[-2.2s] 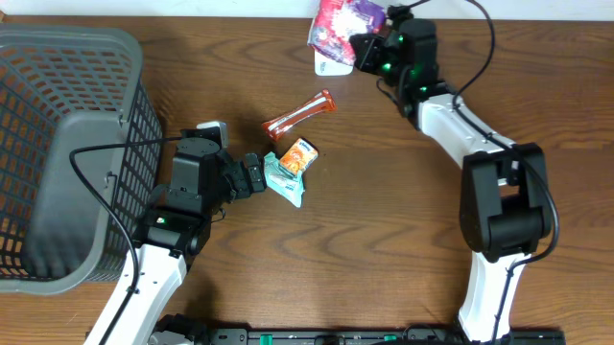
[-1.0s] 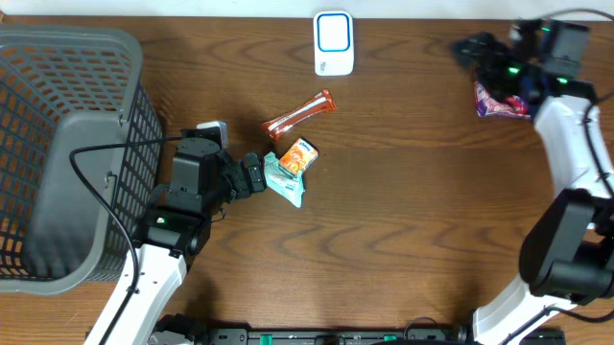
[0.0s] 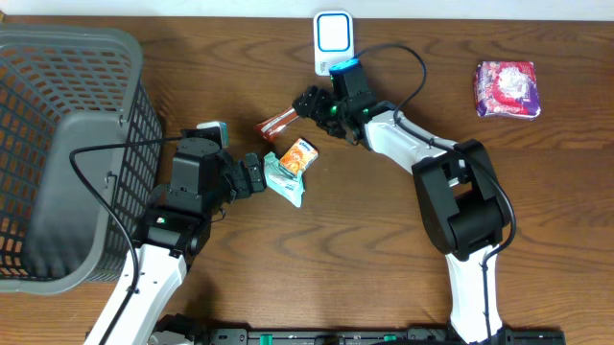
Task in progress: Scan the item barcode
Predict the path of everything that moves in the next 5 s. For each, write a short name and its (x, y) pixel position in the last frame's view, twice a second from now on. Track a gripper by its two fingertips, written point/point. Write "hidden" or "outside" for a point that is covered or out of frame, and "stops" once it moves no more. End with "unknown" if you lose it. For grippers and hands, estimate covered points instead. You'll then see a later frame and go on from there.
red snack bar: (291, 116) (291, 116) (329, 116) (372, 110) (425, 89) (418, 111) (411, 133) (403, 135) (388, 111) (373, 82) (357, 53)
small orange pack: (298, 157) (298, 157) (308, 159) (316, 161) stops
robot's right gripper: (296, 105)/(319, 120) (290, 98)/(308, 115) (292, 117)/(292, 117) (386, 102)/(386, 102) (428, 127)/(428, 127) (368, 117)/(395, 110) (409, 128)/(438, 127) (402, 142)/(407, 141) (386, 76)/(386, 76) (330, 42)/(330, 42) (355, 58)/(355, 58)

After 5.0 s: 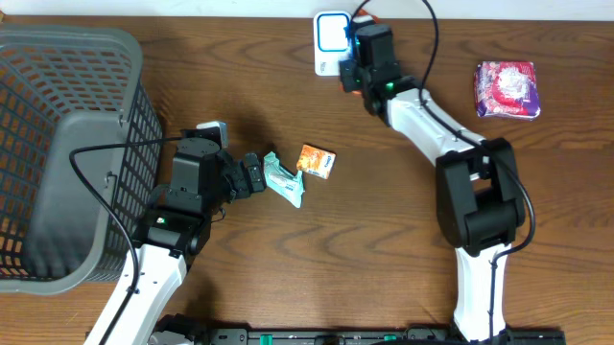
purple and red packet: (507, 90) (507, 90) (515, 89) (528, 89) (535, 90) stops
red snack bar: (357, 53) (443, 79) (477, 95) (486, 104) (490, 106) stops
small orange pack: (316, 161) (316, 161) (316, 161) (316, 161) (316, 161) (316, 161) (319, 163) (327, 167) (334, 171) (336, 172) hidden
robot's right gripper: (355, 58)/(355, 58) (464, 88)/(464, 88) (466, 95)/(466, 95) (490, 113)/(507, 112) (433, 63)/(471, 60) (333, 134)/(355, 122) (317, 167)/(326, 161) (339, 179)/(340, 179) (333, 161)/(354, 158) (338, 171)/(338, 171) (351, 75)/(351, 75)

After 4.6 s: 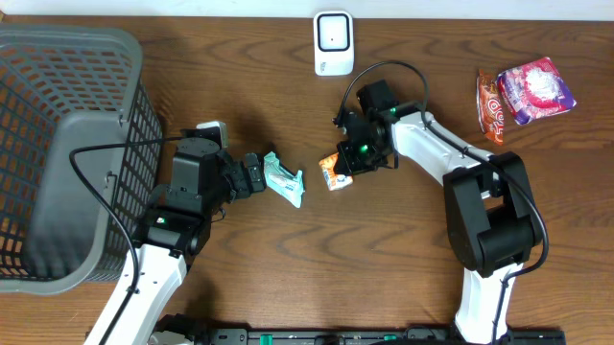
small orange pack: (336, 172) hidden hidden hidden (472, 103) stops
teal packet: (284, 180) (284, 180) (284, 180) (284, 180) (284, 180) (284, 180) (287, 179) (298, 183) (311, 185) (312, 183) (320, 155)
robot's right gripper: (338, 170)/(338, 170) (355, 51)/(355, 51) (354, 43)/(354, 43) (458, 49)/(461, 48) (447, 96)/(493, 87) (314, 124)/(341, 117) (282, 175)/(306, 161) (311, 187)/(311, 187) (327, 163)/(355, 158) (305, 189)/(322, 178) (317, 158)/(318, 158)

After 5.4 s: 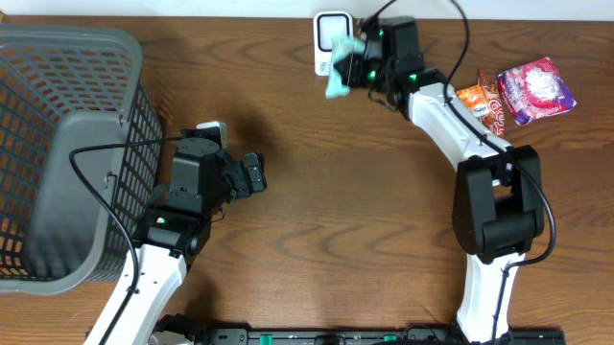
teal packet: (342, 66) (399, 81) (455, 96) (488, 111) (491, 111) stops
robot's right gripper: (338, 57)/(339, 57) (341, 27)/(343, 27) (445, 61)/(447, 62) (480, 92)/(521, 108) (496, 76)/(549, 96) (436, 172)/(488, 178) (437, 217)/(489, 225) (447, 225)/(502, 236) (446, 181)/(503, 179) (433, 194)/(487, 186) (432, 198)/(483, 194)

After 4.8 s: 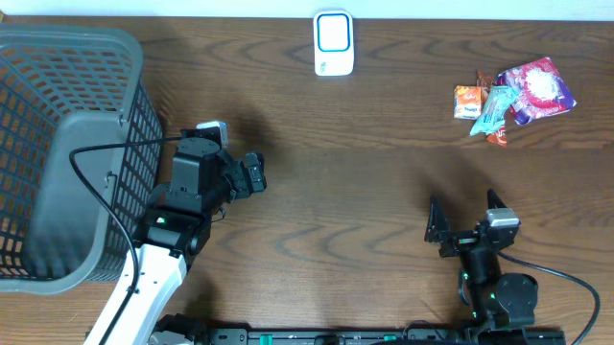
robot's left gripper: (218, 162)/(262, 157) (218, 162)/(262, 157) (218, 162)/(262, 157) (217, 163)/(261, 158) (206, 186)/(252, 190) (207, 184)/(254, 202) (187, 190)/(237, 203) (186, 191)/(235, 202) (173, 192)/(223, 198) stops

